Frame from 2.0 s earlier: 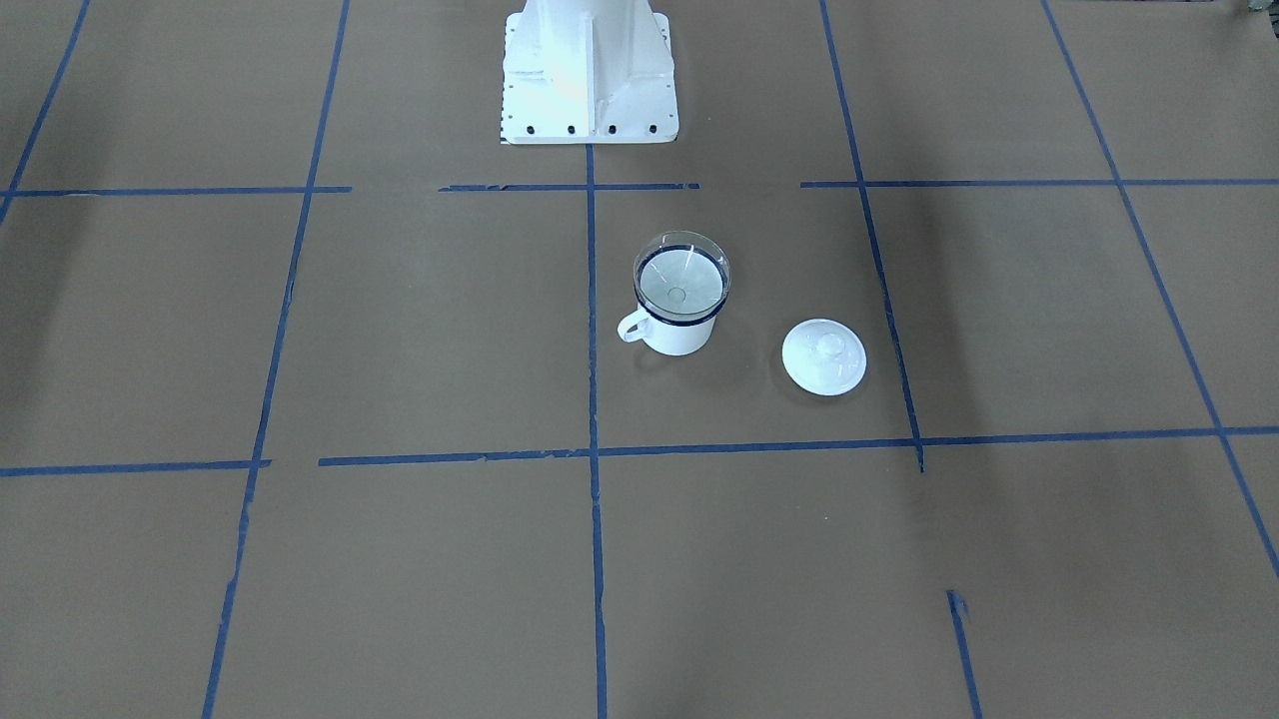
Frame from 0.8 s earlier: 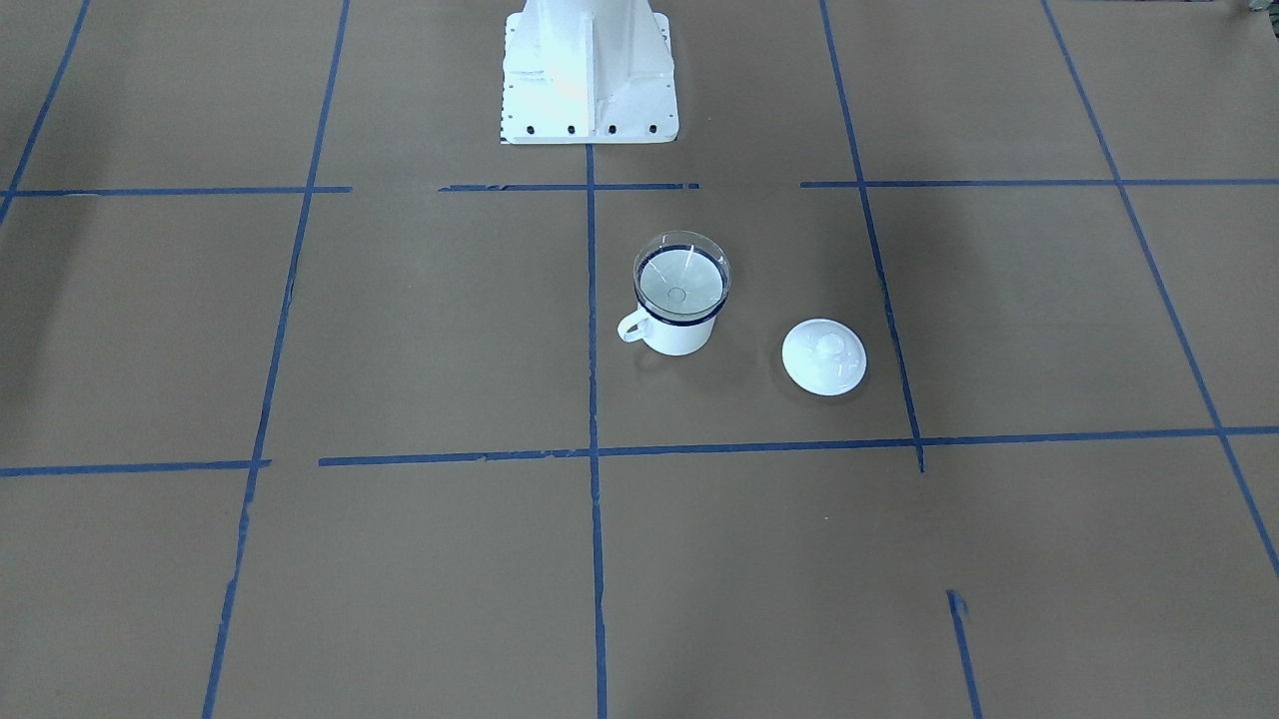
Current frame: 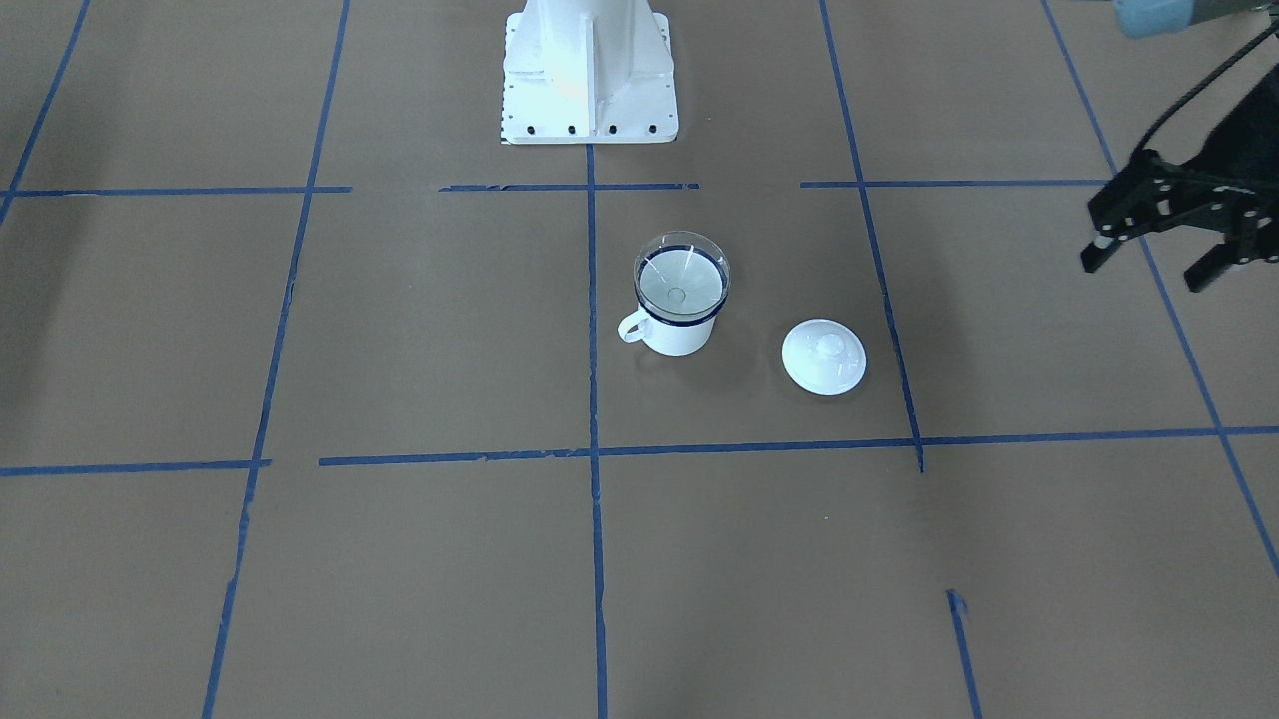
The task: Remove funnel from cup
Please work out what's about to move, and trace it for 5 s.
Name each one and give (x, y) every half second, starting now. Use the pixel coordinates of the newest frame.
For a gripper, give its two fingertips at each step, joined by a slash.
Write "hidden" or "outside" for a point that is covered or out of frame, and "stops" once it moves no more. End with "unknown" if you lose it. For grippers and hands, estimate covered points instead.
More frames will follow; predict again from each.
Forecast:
clear plastic funnel: (681, 278) (681, 278) (681, 278) (681, 278) (680, 278) (680, 276) (694, 260) (707, 243) (736, 290) (773, 367) (828, 457)
robot's left gripper: (1190, 286)/(1092, 268) (969, 287)/(879, 271) (840, 277)/(759, 264) (783, 285)/(710, 273) (755, 294)/(698, 284) (721, 290)/(714, 289) (723, 282)/(720, 282) (751, 263)/(748, 263) (783, 257)/(780, 256) (836, 383)/(832, 382) (918, 481)/(914, 481)

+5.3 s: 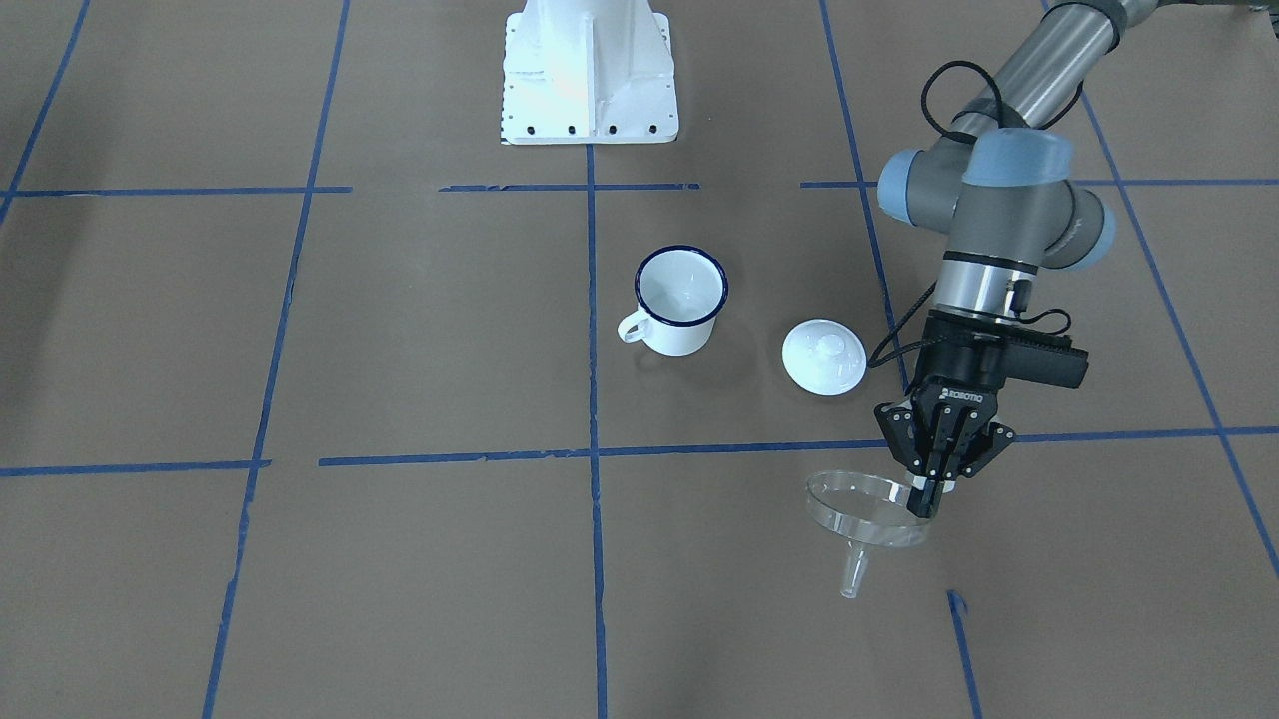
clear plastic funnel: (867, 519) (842, 521) (842, 526) (845, 531) stops
robot's left gripper: (923, 521)/(920, 520) (891, 514)/(888, 514) (892, 517)/(890, 518) (894, 519)/(891, 520) (908, 518)/(873, 519) (924, 496)/(846, 488) (947, 399)/(871, 379) (937, 347)/(860, 328) (907, 345)/(829, 338) (899, 363)/(825, 359) (887, 358)/(816, 353)

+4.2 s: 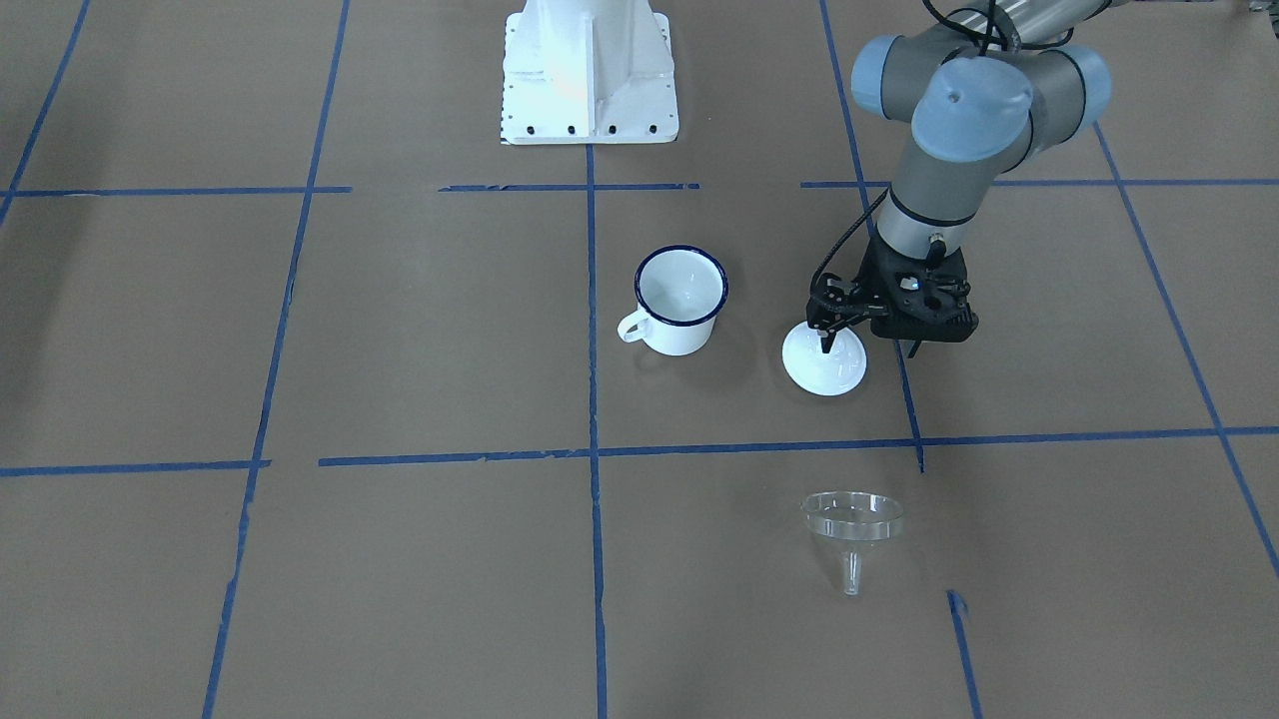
robot's left gripper: (905, 356)/(828, 351) (898, 363)/(825, 359) (874, 353)/(805, 346) (852, 346)/(803, 340) (840, 344)/(812, 341) (837, 343)/(810, 340) (844, 347)/(812, 343) stops

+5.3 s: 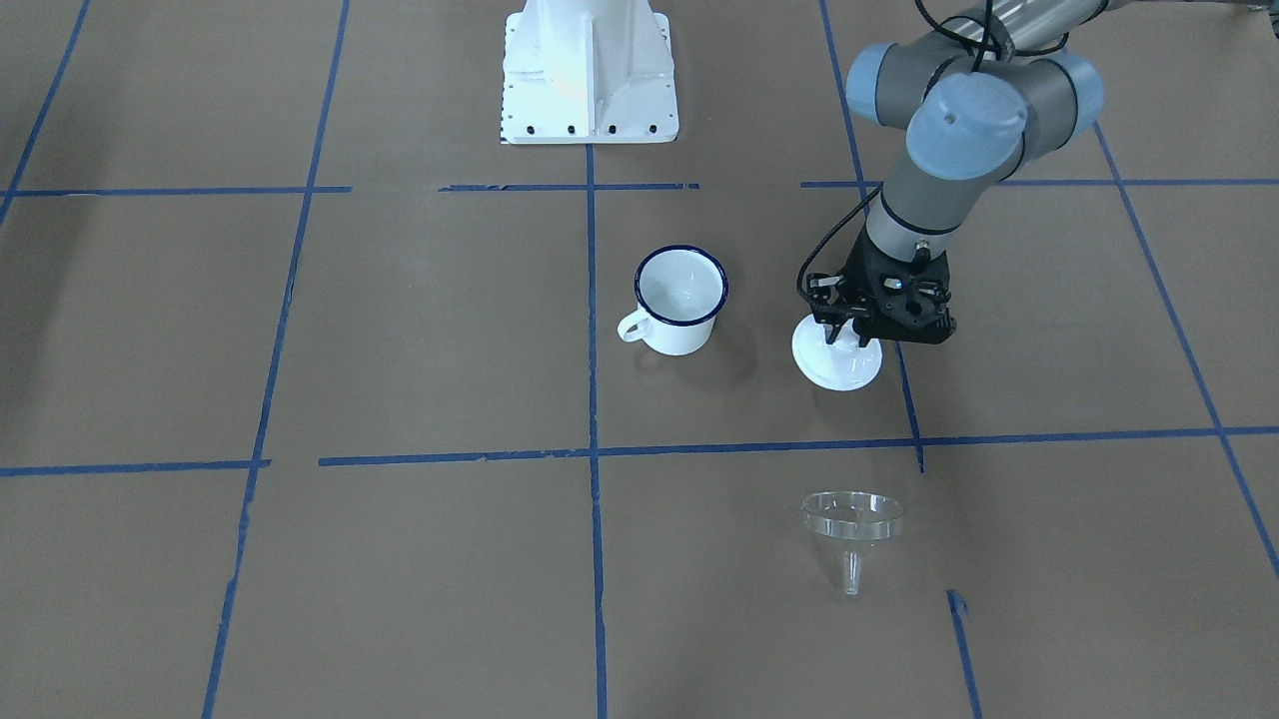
white round lid: (835, 350) (827, 287) (797, 265) (752, 272) (708, 278) (684, 281) stops
robot's left gripper: (859, 344)/(831, 341) (879, 272)/(847, 271) (768, 239)/(736, 241) (703, 259)/(673, 261) (702, 268)/(673, 271) (706, 272)/(678, 275) (702, 270)/(674, 272) (699, 266)/(671, 268) (699, 266)/(671, 268) (712, 263)/(660, 267) (723, 257)/(649, 262)

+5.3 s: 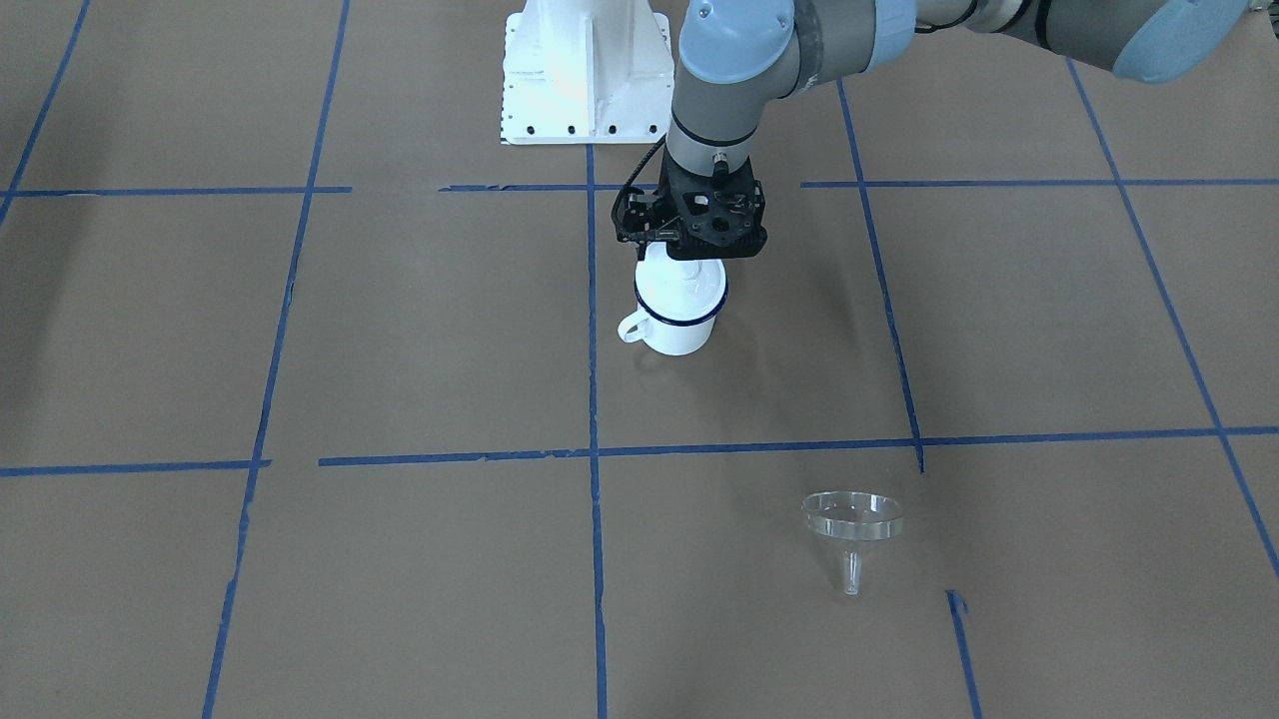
robot's left gripper: (717, 255)/(643, 259) (696, 244)/(624, 246) (686, 239)/(615, 239) (683, 244)/(612, 244) (683, 240)/(612, 239) (731, 231)/(655, 227) (864, 281)/(779, 269) (1113, 353)/(1018, 335) outside/(1262, 329) outside outside

